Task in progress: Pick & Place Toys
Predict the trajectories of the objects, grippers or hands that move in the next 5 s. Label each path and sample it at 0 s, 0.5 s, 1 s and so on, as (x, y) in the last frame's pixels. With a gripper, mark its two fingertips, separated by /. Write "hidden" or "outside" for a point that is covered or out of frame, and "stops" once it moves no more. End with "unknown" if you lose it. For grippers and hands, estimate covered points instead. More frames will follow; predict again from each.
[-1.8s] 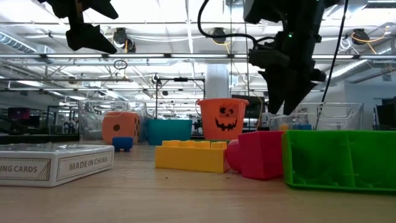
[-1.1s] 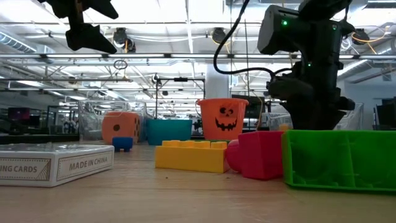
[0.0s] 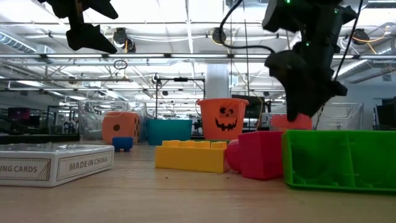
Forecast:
red toy block: (291, 122) (283, 84) (290, 68) (299, 86) (305, 112) (308, 124) (308, 127) stops
robot's left gripper: (117, 52)/(118, 18) (118, 52)/(119, 19) (122, 54)/(124, 23) (121, 54)/(123, 21) (120, 54)/(122, 21) (120, 54)/(122, 21) (120, 54)/(122, 21) (119, 54)/(122, 20) (121, 51)/(123, 15) (116, 57)/(116, 24) (110, 69)/(111, 40)
robot's right gripper: (295, 123)/(304, 126) (284, 86)/(292, 90) (283, 59)/(290, 61) (303, 82)/(310, 82) (304, 112)/(312, 113) (304, 123)/(313, 124) (306, 126)/(317, 128) (294, 111)/(304, 113) (258, 72)/(266, 77) (227, 44)/(231, 55) (232, 37)/(234, 54)

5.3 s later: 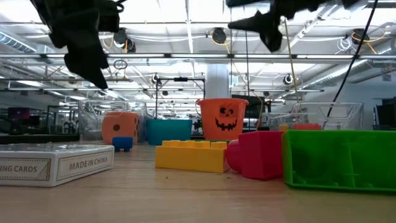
blue toy block: (123, 144) (123, 144) (123, 144) (123, 144) (123, 144) (128, 144) (132, 144) stops
robot's left gripper: (108, 88)/(109, 68) (122, 101)/(109, 101) (144, 100)/(115, 108) (147, 124)/(107, 137) (143, 138)/(103, 150) (144, 134)/(121, 140) (137, 136)/(126, 139) (149, 121)/(140, 123) (138, 124)/(119, 119) (143, 130)/(130, 128) (146, 136)/(131, 136)
robot's right gripper: (229, 10)/(230, 29) (209, 40)/(213, 48) (233, 80)/(239, 88) (249, 76)/(254, 87) stops

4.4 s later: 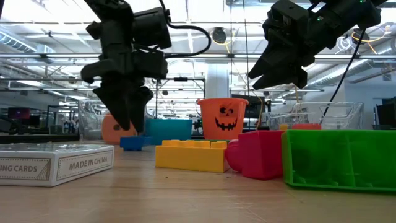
blue toy block: (133, 144) (133, 143) (133, 142) (134, 142) (150, 89) (168, 46) (193, 44) (200, 45) (207, 46) (212, 43) (213, 33)
robot's left gripper: (141, 131)/(128, 129) (146, 131)/(132, 132) (141, 149)/(127, 151) (138, 146)/(131, 146) (157, 81)/(154, 74) (175, 46)/(174, 44) (197, 49)/(195, 47) (205, 53)/(204, 52) (211, 50)/(209, 49) (213, 48)/(212, 46) (200, 8)/(199, 1)
robot's right gripper: (251, 78)/(255, 88) (251, 78)/(255, 88) (252, 80)/(256, 90) (252, 80)/(256, 90) (231, 49)/(236, 64) (216, 47)/(221, 62) (208, 43)/(212, 59) (207, 37)/(210, 53) (208, 44)/(212, 60) (209, 51)/(212, 59) (209, 47)/(211, 54)

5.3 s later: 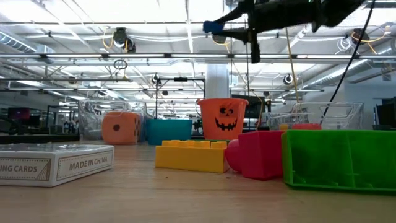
blue toy block: (213, 27) (255, 37) (290, 58) (307, 94) (313, 111) (315, 120) (318, 131) stops
robot's right gripper: (213, 27)/(214, 34) (249, 25)/(252, 27) (292, 53)/(292, 51) (308, 92)/(306, 89) (317, 110)/(315, 107) (317, 111)/(315, 106) (297, 90)/(296, 84) (251, 38)/(256, 37) outside outside/(207, 4) outside/(220, 6)

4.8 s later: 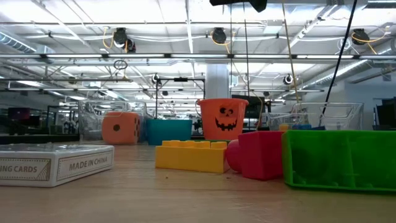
white playing card box: (51, 164) (51, 164) (51, 164) (51, 164) (55, 165) (60, 166) (63, 167) stops
robot's left gripper: outside outside outside outside outside outside (120, 130)/(127, 123) (132, 107)/(134, 99) (137, 121)/(140, 115) (147, 137)/(153, 133) (149, 115)/(152, 110)
robot's right gripper: outside/(213, 6) outside outside outside outside outside outside outside outside outside/(231, 3) outside/(233, 4)

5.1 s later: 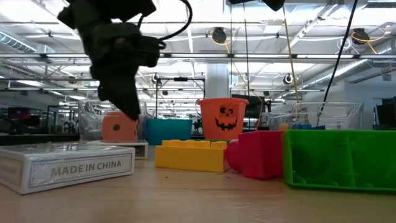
white playing card box: (118, 150) (118, 150) (120, 150) (126, 149) (113, 148) (113, 148) (113, 148) (113, 148) (113, 148) (110, 148) (72, 147)
robot's left gripper: (139, 119)/(141, 114) (125, 127)/(125, 122) (123, 141)/(125, 139) (125, 144)/(131, 142) (115, 122)/(122, 120) (114, 63)/(109, 58) (122, 60)/(113, 57) (152, 77)/(150, 68) (150, 123)/(150, 121) (136, 146)/(137, 144) (68, 158)/(67, 156)
robot's right gripper: outside/(233, 5) outside/(232, 13) (235, 17)/(238, 34) (235, 17)/(238, 34) (236, 17)/(238, 34) (237, 18)/(238, 35) (235, 17)/(238, 34) (219, 31)/(228, 45) (215, 28)/(225, 41) stops

